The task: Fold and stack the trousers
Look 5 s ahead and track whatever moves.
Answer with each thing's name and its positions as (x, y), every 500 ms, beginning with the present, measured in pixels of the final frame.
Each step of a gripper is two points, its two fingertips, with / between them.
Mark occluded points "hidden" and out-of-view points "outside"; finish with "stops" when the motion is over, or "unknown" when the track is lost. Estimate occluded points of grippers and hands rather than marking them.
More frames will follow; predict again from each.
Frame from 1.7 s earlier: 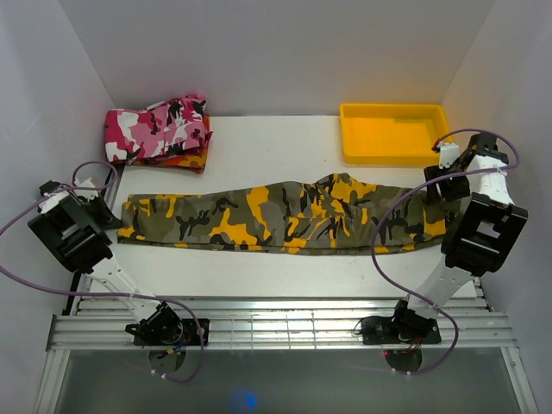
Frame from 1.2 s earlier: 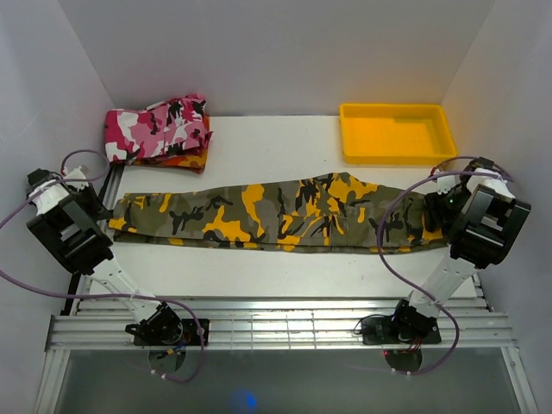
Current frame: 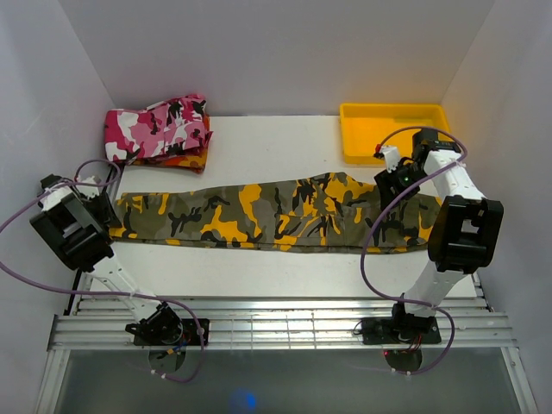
green and orange camouflage trousers: (287, 216) (287, 216) (275, 212) (279, 211) (292, 212) (301, 212) stops
robot's left gripper: (110, 230)/(121, 225) (124, 224)/(124, 224) (109, 203)/(109, 203) (147, 179)/(147, 179) (218, 180)/(218, 180) (251, 190)/(251, 190) (246, 204)/(258, 206) (236, 195)/(241, 195) (228, 207)/(242, 204) (240, 195)/(248, 192) (262, 185)/(271, 186)
robot's right gripper: (382, 209)/(395, 201) (383, 208)/(395, 200) (382, 212)/(393, 205) (379, 214)/(390, 207) (379, 214)/(390, 207) (379, 215)/(390, 209) (379, 215)/(390, 209) (375, 214)/(386, 209) stops

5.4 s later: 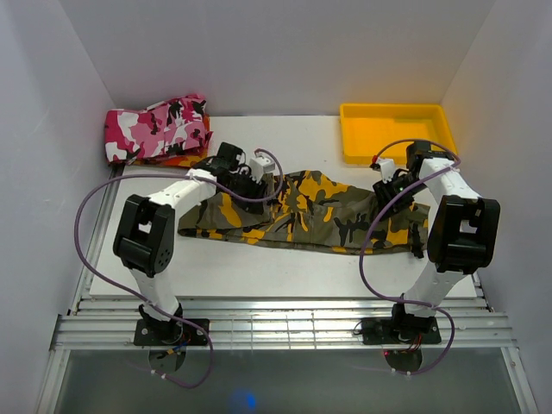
green and orange camouflage trousers: (301, 212) (301, 212) (301, 212) (300, 217) (299, 219) (298, 219) (296, 219) stops
robot's left gripper: (256, 206)/(263, 212) (264, 215)/(271, 228) (265, 212)/(271, 224) (265, 220)/(266, 222) (257, 226)/(258, 227) (255, 236)/(257, 239) (251, 212)/(258, 220) (219, 215)/(226, 214) (183, 196)/(190, 194) (165, 228)/(171, 223) (173, 222)/(174, 220)
robot's right gripper: (380, 219)/(387, 216) (382, 222)/(389, 218) (382, 222)/(389, 219) (382, 223)/(389, 220) (383, 223)/(388, 220) (383, 223)/(388, 220) (379, 222)/(384, 220) (377, 228)/(387, 223) (374, 230)/(382, 225) (372, 226)/(383, 220) (372, 225)/(383, 219)

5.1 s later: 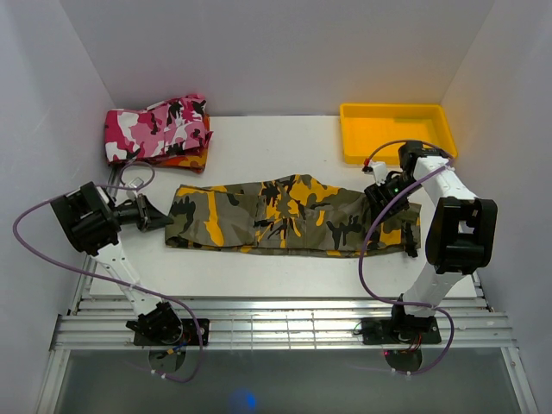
green and orange camouflage trousers: (292, 219) (245, 210) (250, 211) (268, 214) (283, 218) (286, 219) (286, 219) (287, 214) (287, 215) (288, 215) (293, 215)
robot's left gripper: (173, 221)/(173, 221) (137, 188)/(137, 188) (185, 165)/(185, 165) (263, 181)/(263, 181) (309, 215)/(309, 215) (302, 218)/(302, 218) (300, 213)/(300, 213) (316, 190)/(316, 190) (328, 216)/(328, 216) (330, 212)/(330, 212) (351, 215)/(351, 215)
robot's right gripper: (373, 225)/(384, 219) (374, 220)/(385, 214) (372, 231)/(377, 228) (357, 235)/(361, 234) (348, 237)/(351, 236) (349, 220)/(350, 219) (332, 232)/(334, 233) (330, 232)/(332, 233) (335, 226)/(337, 227) (347, 232)/(348, 233) (347, 231)/(348, 232)

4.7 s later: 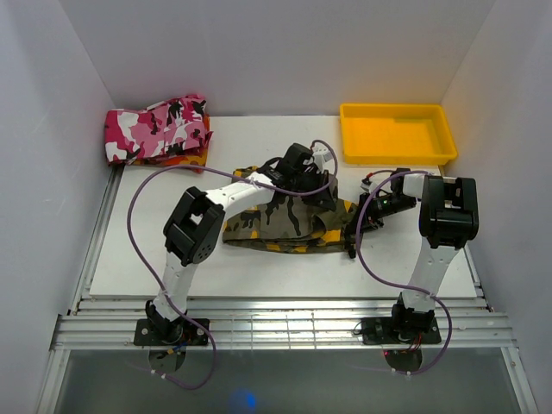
green and orange camouflage trousers: (288, 215) (296, 216) (298, 216) (297, 215) (296, 215) (295, 216) (295, 216) (294, 216) (297, 213) (304, 208) (304, 208)
robot's left gripper: (336, 209)/(336, 209) (352, 222)/(352, 222) (348, 213)/(359, 216) (266, 172)/(273, 170) (240, 232)/(244, 220) (242, 179)/(247, 178) (253, 194)/(258, 187) (224, 202)/(233, 197) (239, 234)/(245, 227) (248, 202)/(253, 194) (244, 212)/(251, 199)
robot's right gripper: (346, 231)/(348, 232) (347, 231)/(348, 232) (361, 212)/(366, 212) (323, 207)/(330, 210) (325, 234)/(334, 241) (328, 195)/(336, 194) (327, 208)/(336, 212) (341, 215)/(349, 212) (347, 246)/(352, 246) (335, 229)/(343, 225) (326, 194)/(334, 190)

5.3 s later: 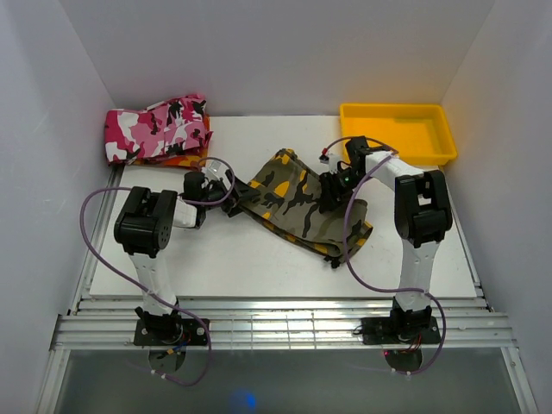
green and orange camouflage trousers: (304, 208) (304, 207) (273, 166) (241, 125) (212, 86) (187, 89) (165, 106) (158, 116) stops
robot's left gripper: (251, 206)/(260, 193) (262, 198)/(264, 195) (260, 122)/(264, 122) (222, 76)/(227, 76) (198, 56)/(203, 56) (167, 50)/(172, 50) (117, 115)/(121, 112) (109, 133)/(114, 130) (96, 144)/(118, 135) (94, 114)/(109, 111) (111, 116)/(124, 111)
robot's right gripper: (320, 212)/(328, 209) (318, 210)/(326, 208) (336, 187)/(348, 183) (337, 194)/(349, 190) (337, 196)/(349, 192) (337, 197)/(349, 193) (337, 201)/(348, 198) (337, 204)/(348, 201) (337, 204)/(352, 199) (346, 205)/(361, 199) (342, 207)/(356, 203)

